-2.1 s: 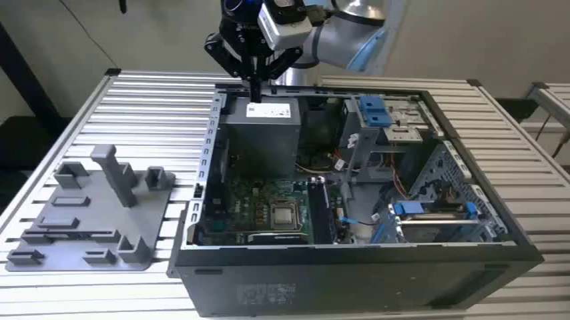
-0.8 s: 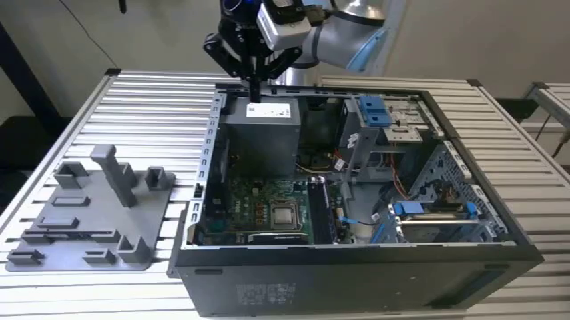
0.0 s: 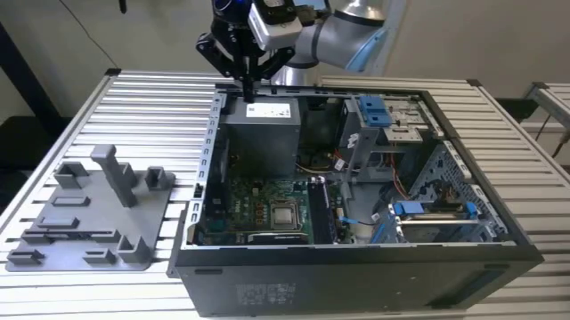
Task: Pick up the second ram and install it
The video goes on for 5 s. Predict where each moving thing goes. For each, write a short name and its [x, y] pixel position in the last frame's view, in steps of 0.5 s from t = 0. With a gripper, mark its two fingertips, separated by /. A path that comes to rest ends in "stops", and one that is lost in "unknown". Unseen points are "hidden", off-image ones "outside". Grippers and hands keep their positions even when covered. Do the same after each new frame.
gripper: [249, 99]/[248, 99] [247, 99]/[246, 99] [245, 99]/[244, 99] [243, 100]/[243, 100] [241, 100]/[241, 100] [240, 100]/[239, 100] [238, 101]/[237, 101] [237, 101]/[237, 101] [237, 101]/[237, 101] [236, 101]/[235, 101] [231, 101]/[231, 101]

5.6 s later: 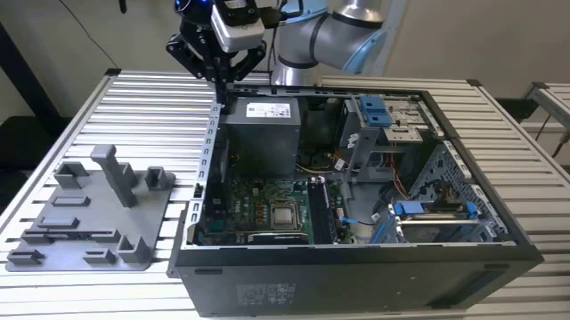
gripper: [221, 101]/[221, 101] [214, 101]/[213, 101] [207, 101]/[207, 101] [201, 101]/[201, 101] [195, 101]/[194, 101] [188, 101]/[188, 101] [182, 101]/[181, 101] [175, 101]/[175, 101] [170, 101]/[170, 101] [165, 102]/[165, 102] [160, 102]/[159, 102]

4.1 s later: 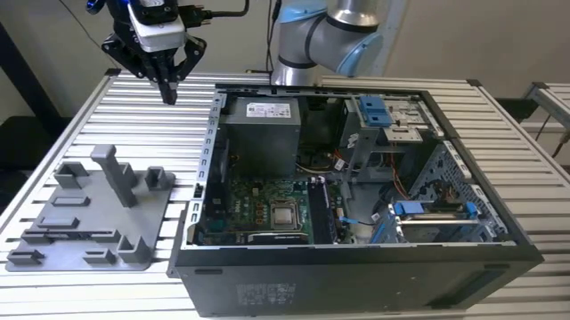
gripper: [169, 102]/[169, 102] [164, 102]/[164, 102] [158, 102]/[158, 102] [153, 102]/[152, 102] [147, 102]/[146, 102] [141, 102]/[141, 102] [136, 102]/[136, 102] [131, 102]/[131, 102] [125, 102]/[125, 102] [118, 102]/[118, 102] [107, 103]/[107, 102]

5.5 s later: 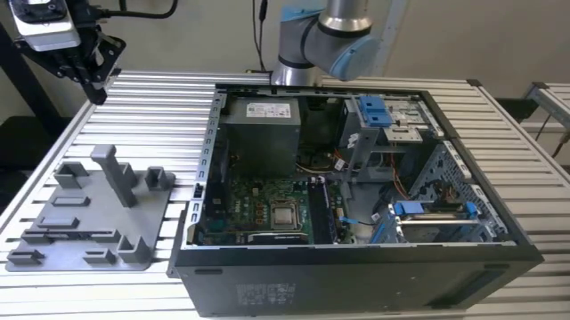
gripper: [96, 103]/[96, 103] [84, 103]/[84, 103] [73, 104]/[72, 104] [64, 104]/[64, 104] [57, 104]/[57, 104] [57, 104]/[56, 104] [56, 105]/[55, 105] [54, 109]/[54, 109] [50, 114]/[50, 114] [48, 118]/[47, 118] [45, 122]/[45, 122]

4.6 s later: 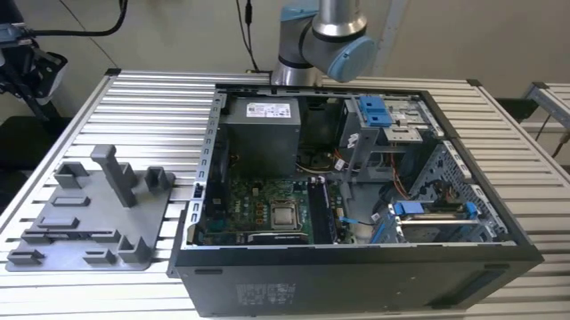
gripper: [47, 119]/[47, 119] [44, 123]/[44, 123] [42, 128]/[41, 128] [39, 132]/[39, 132] [38, 136]/[37, 136] [35, 143]/[35, 143] [30, 152]/[30, 152] [28, 160]/[28, 160] [31, 166]/[31, 166] [30, 170]/[30, 170] [30, 170]/[30, 170]

